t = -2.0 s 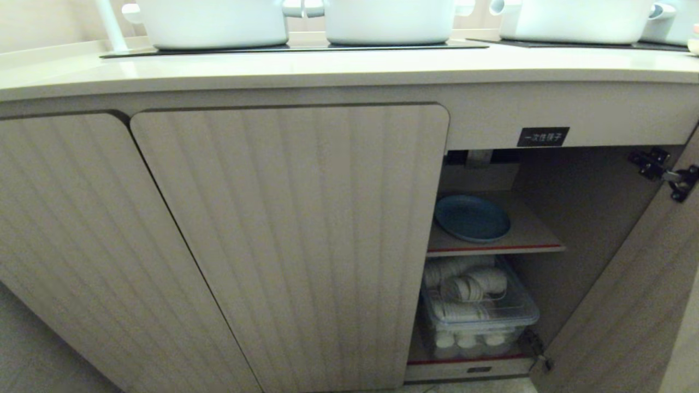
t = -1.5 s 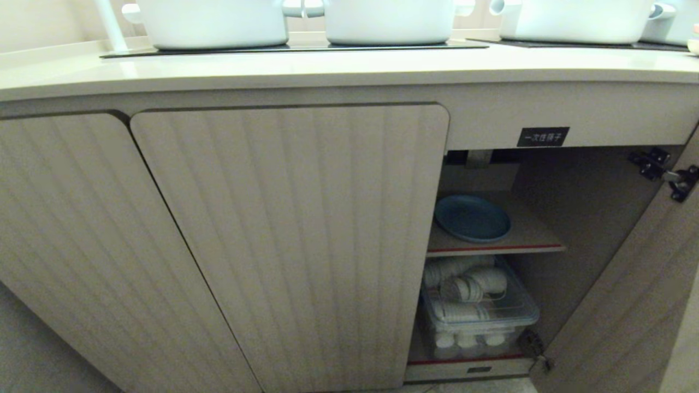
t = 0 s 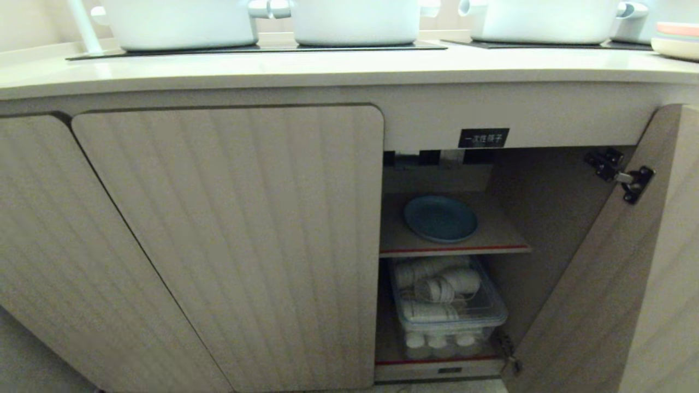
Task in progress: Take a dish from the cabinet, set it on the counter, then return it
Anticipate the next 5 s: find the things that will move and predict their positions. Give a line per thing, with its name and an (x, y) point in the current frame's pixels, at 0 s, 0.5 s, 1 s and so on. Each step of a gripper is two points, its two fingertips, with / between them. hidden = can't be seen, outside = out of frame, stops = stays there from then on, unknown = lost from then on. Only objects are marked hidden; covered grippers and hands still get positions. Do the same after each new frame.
ribbed beige cabinet door: (631, 281) (630, 279) (630, 279) (630, 279) (630, 279) (630, 279) (630, 279) (630, 279) (627, 274) (617, 261) (612, 252)

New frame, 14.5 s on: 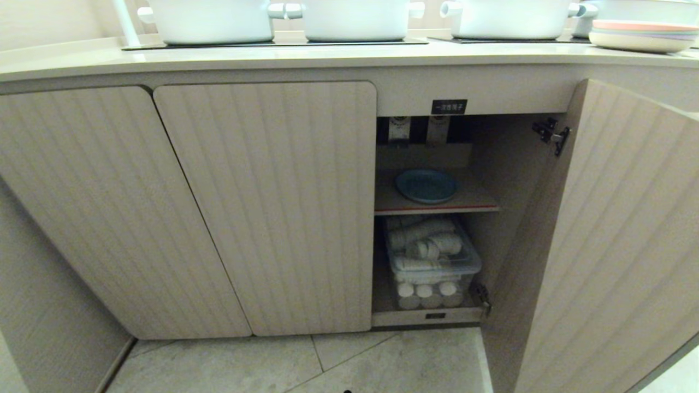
ribbed beige cabinet door: (603, 255) (599, 254) (594, 253) (588, 252) (582, 251) (569, 250) (548, 249) (519, 250) (491, 238) (470, 223) (464, 216)
robot's right gripper: outside outside (688, 216)/(691, 216) (668, 227)/(670, 227) (643, 229)/(645, 229) (616, 227)/(618, 227) (579, 207)/(581, 207) (544, 188)/(546, 189) (518, 170)/(520, 171) (499, 154)/(500, 155) (488, 147)/(490, 147)

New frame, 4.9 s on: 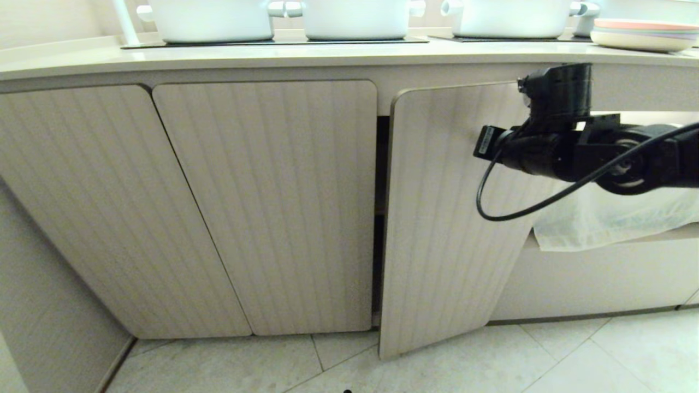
robot's right gripper: (488, 147)/(490, 148) (490, 146)/(492, 147) (498, 142)/(500, 143) (515, 157)/(517, 157) (561, 172)/(563, 172) (611, 232)/(614, 232) (650, 309)/(652, 308) (668, 367)/(671, 366) outside outside outside

